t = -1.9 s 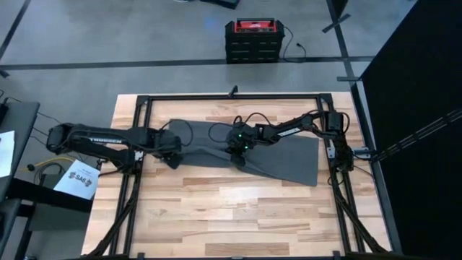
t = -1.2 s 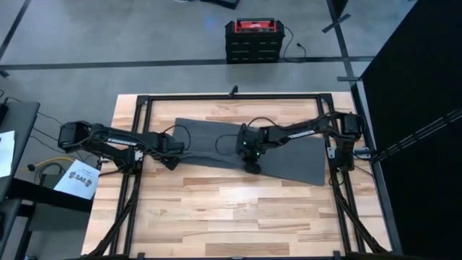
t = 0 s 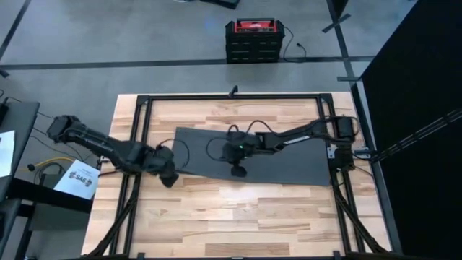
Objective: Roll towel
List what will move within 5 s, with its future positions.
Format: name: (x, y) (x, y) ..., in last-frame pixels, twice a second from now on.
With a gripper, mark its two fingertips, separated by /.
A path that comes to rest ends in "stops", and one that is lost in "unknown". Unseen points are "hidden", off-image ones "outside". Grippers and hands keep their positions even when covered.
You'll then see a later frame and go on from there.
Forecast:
right gripper: (227, 160)/(227, 154) (212, 154)/(213, 148) (198, 148)/(199, 142) (193, 143)/(194, 138) (194, 139)/(195, 134) (192, 142)/(193, 138) (187, 149)/(188, 145) (185, 152)/(186, 149) (188, 154)/(189, 150) (190, 159)/(190, 154) (189, 161)/(188, 156)

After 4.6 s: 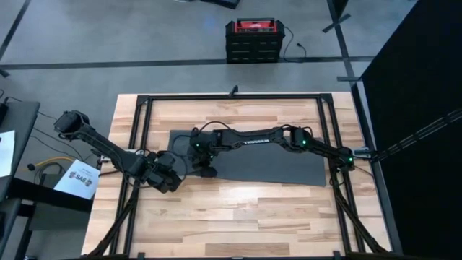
dark gray towel: (247, 157) (247, 158) (247, 158) (247, 158) (247, 158) (247, 158) (247, 158) (244, 157) (242, 157) (238, 156) (236, 155)
left gripper: (170, 171)/(173, 168) (172, 176)/(174, 171) (175, 177)/(177, 168) (179, 178)/(181, 166) (185, 180)/(187, 167) (185, 179)/(187, 168) (180, 177)/(182, 167) (173, 173)/(176, 165) (170, 171)/(174, 163) (165, 165)/(169, 159) (163, 165)/(166, 160)
right gripper: (190, 160)/(190, 155) (188, 162)/(188, 156) (190, 168)/(188, 160) (191, 173)/(189, 163) (191, 176)/(190, 166) (193, 177)/(191, 167) (198, 181)/(195, 171) (203, 189)/(200, 177) (205, 189)/(202, 176) (221, 181)/(219, 167) (228, 160)/(229, 152)

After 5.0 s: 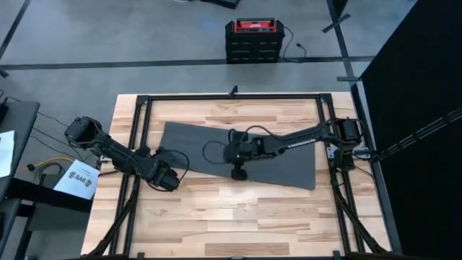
dark gray towel: (236, 155) (236, 155) (238, 154) (241, 154) (244, 158) (246, 156) (243, 154) stops
left gripper: (163, 165)/(166, 160) (164, 165)/(166, 160) (165, 164)/(168, 160) (170, 164)/(172, 160) (177, 165)/(178, 160) (177, 166)/(179, 162) (173, 168)/(175, 164) (183, 166)/(184, 157) (191, 155)/(187, 144) (188, 145)/(182, 136) (185, 151)/(181, 143)
right gripper: (228, 160)/(229, 152) (229, 154)/(231, 146) (232, 148)/(233, 142) (236, 149)/(237, 143) (240, 155)/(241, 149) (235, 144)/(237, 138) (238, 136)/(239, 130) (241, 148)/(242, 141) (231, 168)/(233, 162) (228, 173)/(230, 168) (224, 165)/(226, 160)

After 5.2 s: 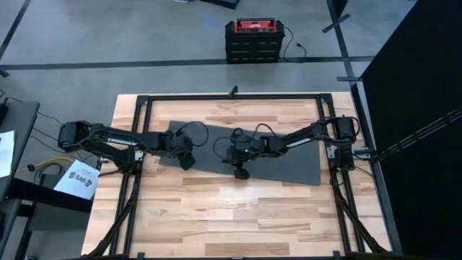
dark gray towel: (241, 152) (248, 158) (247, 158) (243, 158) (241, 157) (243, 154) (244, 155) (247, 158) (250, 158) (249, 160) (247, 161)
left gripper: (184, 154)/(180, 146) (188, 159)/(185, 153) (186, 159)/(184, 153) (184, 157)/(181, 151) (183, 158)/(181, 153) (183, 165)/(182, 158) (183, 170)/(182, 161) (185, 171)/(184, 162) (188, 169)/(189, 162) (188, 168)/(190, 160) (188, 163)/(189, 155)
right gripper: (223, 162)/(224, 157) (212, 167)/(213, 163) (208, 168)/(210, 163) (207, 167)/(209, 162) (208, 160)/(209, 155) (209, 151)/(211, 146) (210, 155)/(212, 149) (215, 160)/(216, 153) (222, 161)/(223, 154) (231, 161)/(232, 153) (244, 166)/(245, 156)

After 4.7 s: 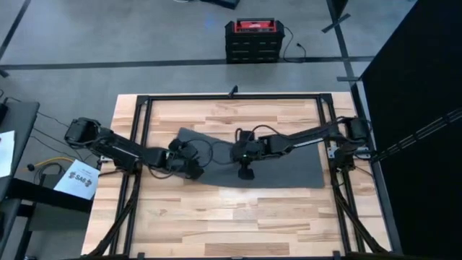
dark gray towel: (248, 162) (247, 161) (243, 164) (239, 160) (228, 150) (226, 148) (226, 148) (226, 148) (227, 148) (240, 148) (236, 146)
left gripper: (188, 167)/(190, 159) (189, 161)/(189, 152) (195, 152)/(193, 144) (199, 150)/(196, 142) (200, 140)/(197, 132) (208, 141)/(205, 133) (218, 145)/(215, 137) (228, 150)/(225, 141) stops
right gripper: (235, 162)/(235, 152) (251, 168)/(252, 158) (266, 171)/(266, 160) (273, 180)/(272, 169) (279, 184)/(280, 172) (279, 180)/(280, 172) (276, 176)/(279, 171) (274, 171)/(277, 171) (273, 169)/(276, 169) (273, 166)/(276, 166) (267, 158)/(271, 158)

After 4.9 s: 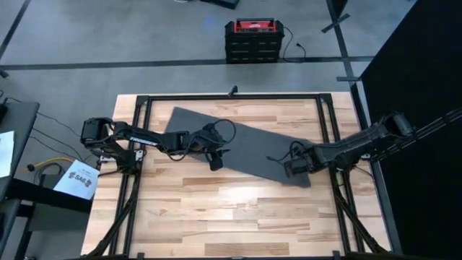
dark gray towel: (237, 147) (233, 145) (229, 144) (227, 143) stops
left gripper: (230, 150)/(227, 142) (231, 150)/(228, 141) (231, 149)/(228, 141) (229, 151)/(227, 142) (226, 153)/(225, 144) (223, 156)/(223, 145) stops
right gripper: (267, 157)/(271, 159) (268, 158)/(271, 156) (270, 159)/(271, 153) (271, 162)/(272, 154) (272, 167)/(272, 158) (272, 171)/(273, 162) (272, 171)/(272, 161) (271, 167)/(271, 156) stops

